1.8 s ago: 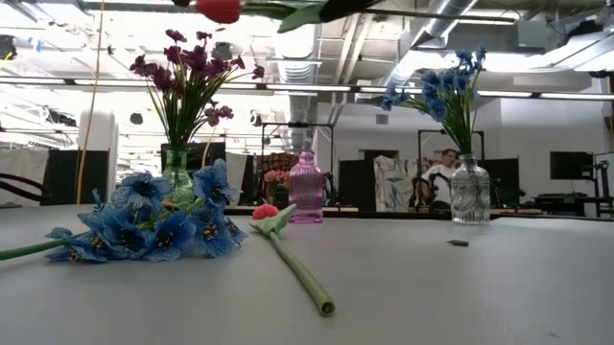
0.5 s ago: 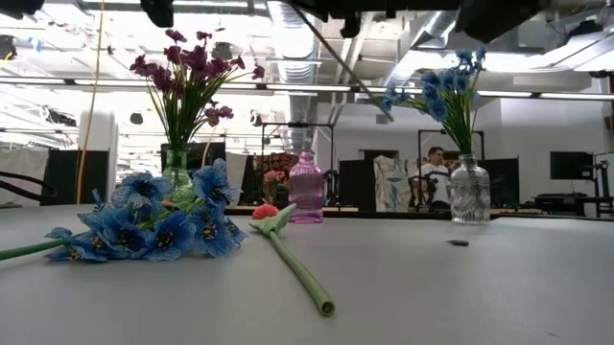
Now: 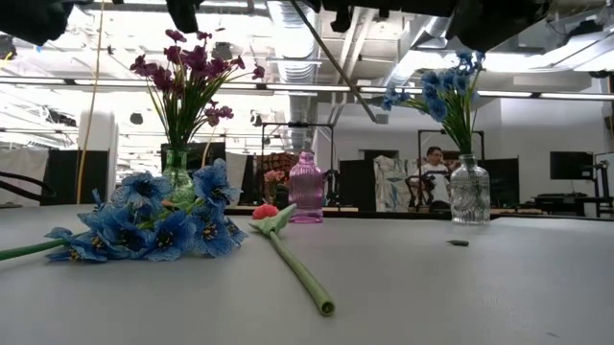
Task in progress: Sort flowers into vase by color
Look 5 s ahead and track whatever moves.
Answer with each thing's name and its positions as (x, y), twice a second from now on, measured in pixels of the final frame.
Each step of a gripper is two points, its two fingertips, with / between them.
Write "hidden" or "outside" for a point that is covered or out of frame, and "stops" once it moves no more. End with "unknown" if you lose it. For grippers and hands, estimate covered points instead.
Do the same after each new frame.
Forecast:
red tulip with green stem: (307, 23) (307, 23) (307, 25) (304, 35) (308, 49) (312, 57) (303, 59) stops
robot's left gripper: outside outside outside outside outside (320, 2)/(320, 2) (310, 22)/(310, 22) (308, 34)/(308, 34) (310, 29)/(310, 29) (313, 23)/(313, 23) (310, 22)/(310, 22)
robot's right gripper: outside outside outside outside outside outside/(346, 4) outside/(348, 10) stops

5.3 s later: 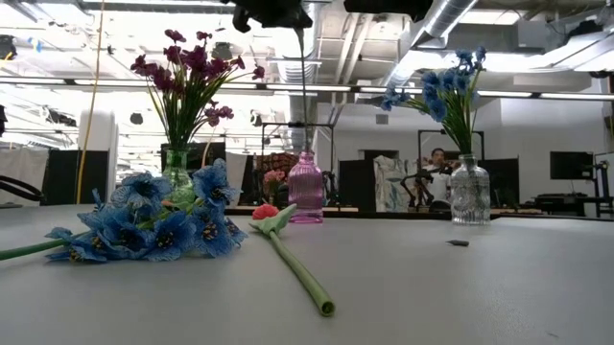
red tulip with green stem: (303, 61) (300, 75) (296, 88) (295, 98) (295, 104) stops
robot's left gripper: (310, 24)/(310, 24) (302, 49)/(302, 48) (301, 54)/(302, 54) (298, 56)/(306, 54) (278, 32)/(286, 27) (258, 8)/(260, 0) (239, 12)/(238, 0) (230, 23)/(228, 10) (228, 31)/(225, 18) stops
robot's right gripper: outside/(348, 10) outside/(348, 10) outside/(348, 10) outside/(348, 10) outside/(348, 10) outside/(349, 12) outside/(349, 10) (293, 90)/(310, 120) (264, 168)/(288, 185) (272, 210)/(298, 222) (256, 226)/(282, 238)

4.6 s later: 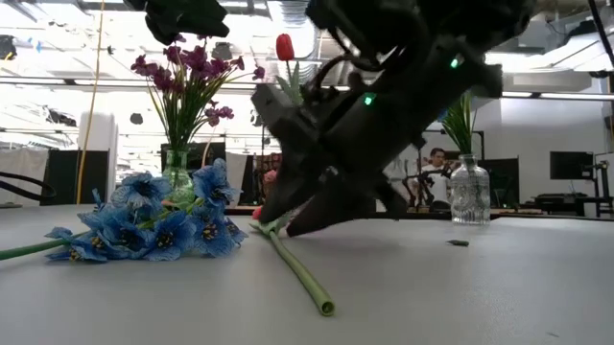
red tulip with green stem: (284, 247) (283, 249) (329, 245) (343, 208) (350, 154) (359, 97) (367, 67) (390, 48) (405, 56) (390, 49) (375, 41)
robot's left gripper: (228, 31)/(225, 18) (228, 31)/(226, 17) (228, 30)/(226, 17) (226, 20)/(223, 5) outside (170, 11)/outside (238, 10)/outside outside (297, 10)/outside outside outside
robot's right gripper: (265, 217)/(291, 229) (258, 228)/(281, 238) (273, 238)/(275, 239) (275, 210)/(276, 210) (279, 106)/(280, 107) (318, 55)/(319, 56) (324, 33)/(324, 35) outside (363, 5)/(363, 7) (361, 0)/(361, 2) outside

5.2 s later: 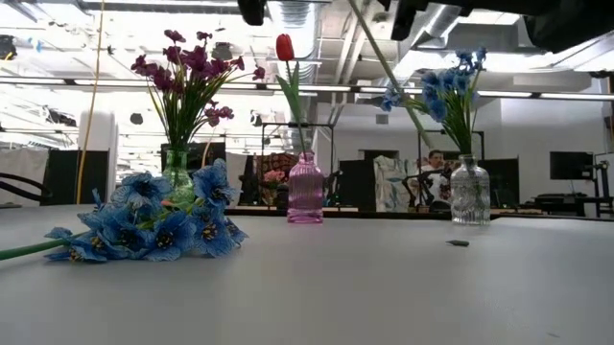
red tulip with green stem: (369, 38) (363, 36) (362, 37) (327, 14) (308, 26) (299, 52) (295, 61) (294, 62) (295, 70) (300, 86) (303, 101)
robot's left gripper: outside outside outside outside outside (297, 9)/(297, 9) (293, 20)/(293, 20) (293, 21)/(293, 21) (294, 24)/(294, 24) (302, 56)/(302, 56) (310, 90)/(310, 90)
robot's right gripper: outside outside outside outside/(331, 2) (319, 0)/(329, 23) (320, 23)/(329, 44) (321, 36)/(330, 56) (321, 37)/(330, 56) (321, 37)/(330, 56) (321, 43)/(331, 62) (322, 43)/(331, 62)

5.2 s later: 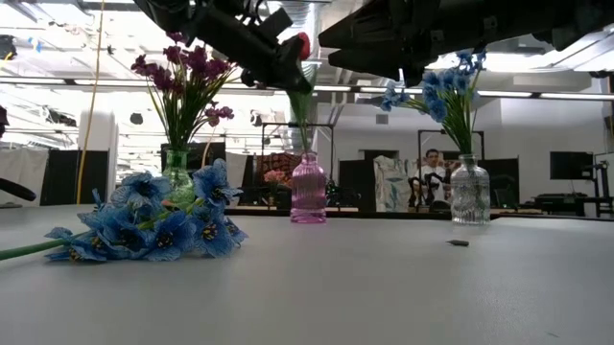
red tulip with green stem: (139, 211) (139, 211) (139, 211) (139, 211) (139, 211) (139, 211) (139, 211) (139, 211) (139, 211) (141, 210) (158, 204)
large blue flower bunch: (152, 223) (152, 223) (152, 223) (152, 223) (152, 223) (152, 223) (152, 223) (152, 223) (152, 223) (139, 223) (118, 221)
robot's left gripper: (308, 89)/(310, 89) (290, 79)/(297, 77) (259, 70)/(262, 64) (176, 122)/(185, 114) (125, 191)/(137, 191) (122, 209)/(135, 209) (131, 211)/(147, 211) (137, 210)/(154, 210) (140, 214)/(157, 214) (119, 234)/(135, 235) (131, 232)/(131, 232)

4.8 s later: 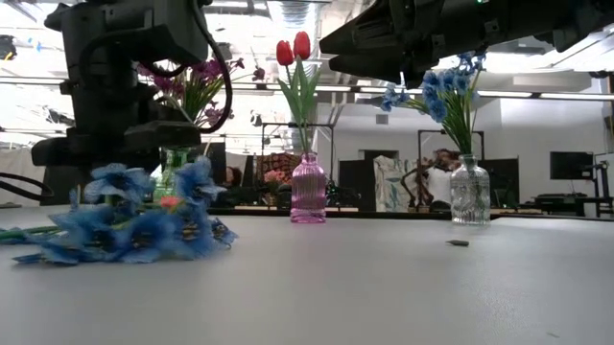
red tulip with green stem: (142, 210) (182, 195) (251, 105) (308, 37) (314, 51) (314, 56) (319, 68) (316, 72) (313, 75) (310, 77) (308, 79)
large blue flower bunch: (131, 222) (98, 219) stops
robot's left gripper: (126, 234)/(131, 234) (158, 203)/(158, 202) (274, 74)/(274, 74) (324, 0)/(324, 0) outside outside (327, 20)/(327, 20) (326, 29)/(326, 29) (321, 45)/(321, 45) (319, 53)/(319, 53) (315, 56)/(315, 56)
robot's right gripper: (322, 49)/(332, 67) (322, 49)/(332, 67) (322, 49)/(332, 67) (322, 49)/(332, 67) (322, 49)/(332, 67) (322, 51)/(331, 68) (320, 59)/(330, 74) stops

